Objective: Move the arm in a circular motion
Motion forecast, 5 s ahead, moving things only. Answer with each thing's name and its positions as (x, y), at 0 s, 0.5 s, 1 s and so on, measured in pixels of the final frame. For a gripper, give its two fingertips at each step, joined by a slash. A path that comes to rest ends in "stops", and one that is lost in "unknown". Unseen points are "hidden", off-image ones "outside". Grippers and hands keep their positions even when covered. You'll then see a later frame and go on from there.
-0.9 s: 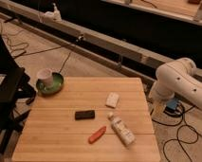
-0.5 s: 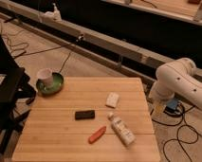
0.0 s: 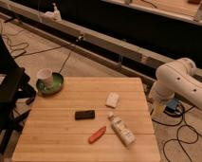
robot's right gripper: (156, 116)/(151, 97) (156, 116)/(151, 97) (154, 111)/(152, 102) (158, 96)/(158, 95) (152, 87)/(152, 86) (135, 90)/(134, 88) (118, 97)/(117, 96) (126, 106)/(125, 105) (153, 101)/(152, 100) (145, 88)/(144, 86) (127, 94)/(127, 93)

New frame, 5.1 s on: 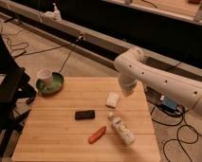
robot's right gripper: (126, 98)/(125, 97) (133, 110)/(132, 109) (151, 105)/(150, 104) (146, 89)/(145, 88) (123, 96)/(122, 95) (120, 112)/(119, 111) (147, 109)/(146, 108) (153, 95)/(152, 94) (136, 92)/(135, 91) (132, 104)/(131, 103) (147, 111)/(146, 109)

